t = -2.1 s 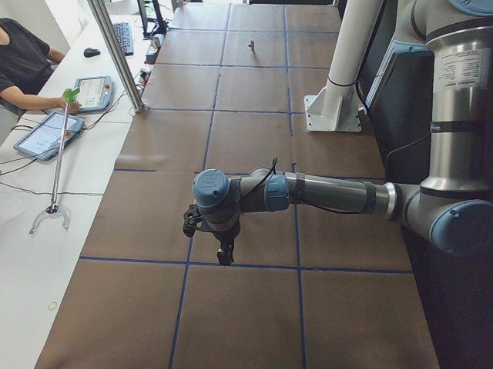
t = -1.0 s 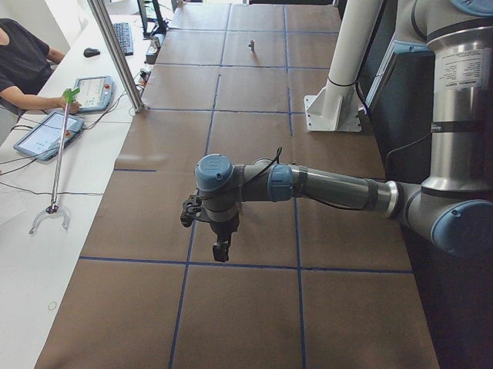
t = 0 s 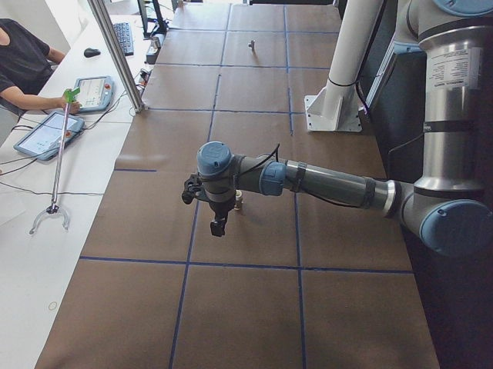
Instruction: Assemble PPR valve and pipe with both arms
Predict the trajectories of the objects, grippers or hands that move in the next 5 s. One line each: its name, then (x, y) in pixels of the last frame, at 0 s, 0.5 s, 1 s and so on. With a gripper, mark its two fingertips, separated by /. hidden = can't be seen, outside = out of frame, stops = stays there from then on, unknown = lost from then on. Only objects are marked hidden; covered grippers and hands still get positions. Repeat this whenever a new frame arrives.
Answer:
white and brass PPR pipe fitting: (238, 200) (238, 200) (238, 200) (238, 200) (238, 200) (238, 200) (236, 190) (234, 179) (235, 160) (237, 133) (240, 107)
robot's left gripper: (222, 232)/(231, 208) (226, 211)/(232, 189) (233, 201)/(235, 181) (236, 203)/(238, 183) (237, 205)/(239, 186) (236, 205)/(239, 187) (237, 201)/(239, 190) (237, 192)/(238, 184) (235, 157)/(236, 150) (246, 120)/(246, 113) (243, 101)/(243, 96)

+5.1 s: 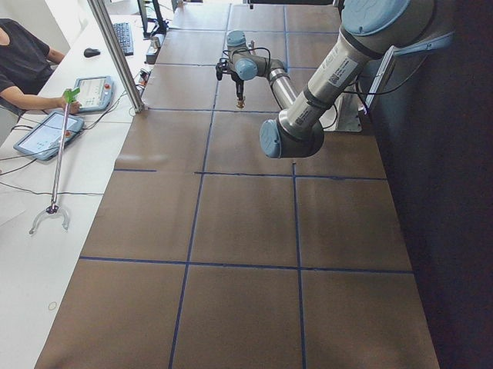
robot's left gripper: (242, 100)/(242, 95) (241, 99)/(241, 95) (243, 102)/(243, 97) (243, 102)/(243, 97) (243, 102)/(243, 97) (243, 103)/(243, 95) (244, 102)/(244, 89) (249, 104)/(249, 90) (250, 107)/(251, 93) stops
robot's right gripper: (252, 11)/(250, 6) (252, 11)/(250, 6) (252, 11)/(250, 6) (252, 11)/(250, 6) (253, 11)/(250, 6) (253, 11)/(250, 6) (252, 12)/(250, 7) (248, 22)/(248, 17) (248, 35)/(249, 30) (252, 42)/(252, 36) (254, 46)/(254, 41)

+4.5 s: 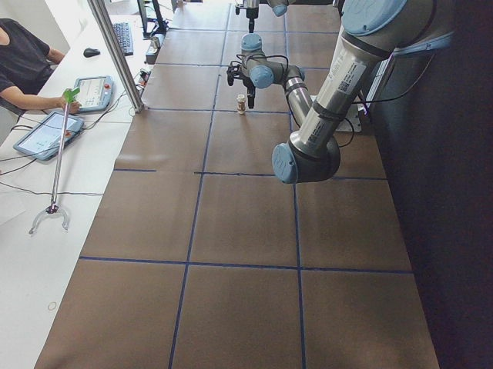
small metal valve: hidden hidden hidden hidden hidden (239, 58) (239, 67) (239, 77) (240, 86) (240, 90) (241, 92)
robot's right gripper: (252, 41)/(252, 36) (254, 46)/(254, 40) (254, 47)/(254, 43) (254, 46)/(254, 44) (247, 48)/(248, 46) (240, 57)/(241, 56) (236, 71)/(238, 70) (237, 81)/(240, 80) (240, 87)/(243, 85) (242, 89)/(244, 88) (242, 91)/(244, 89)

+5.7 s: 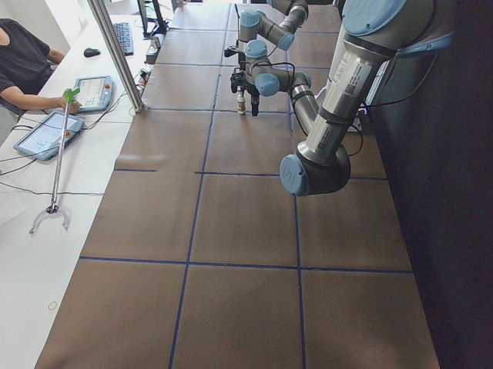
robot's left gripper: (255, 116)/(255, 101) (255, 115)/(255, 101) (255, 115)/(255, 100) (255, 115)/(255, 100) (255, 115)/(255, 100) (254, 115)/(255, 100) (253, 123)/(253, 108) (251, 141)/(254, 126) (241, 155)/(247, 139) (230, 183)/(240, 165) (226, 222)/(240, 201)
robot's right gripper: (243, 91)/(246, 90) (243, 92)/(246, 90) (243, 92)/(246, 90) (242, 92)/(246, 90) (241, 92)/(247, 89) (238, 78)/(247, 74) (247, 56)/(254, 52) (248, 40)/(251, 33) (248, 25)/(249, 18) (247, 12)/(247, 7) (249, 8)/(249, 3)

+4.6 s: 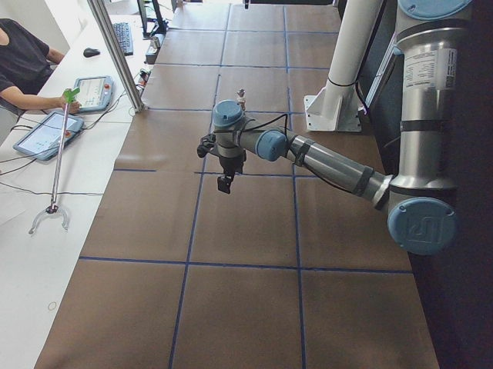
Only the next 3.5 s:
robot's left gripper: (228, 192)/(240, 174) (228, 230)/(242, 209) (244, 252)/(254, 228) (251, 254)/(259, 227) (246, 253)/(253, 226) (248, 259)/(253, 232) stops
robot's right gripper: (247, 11)/(247, 5) (249, 8)/(249, 3) (250, 8)/(249, 3) (254, 7)/(253, 3) (257, 7)/(257, 2) stops

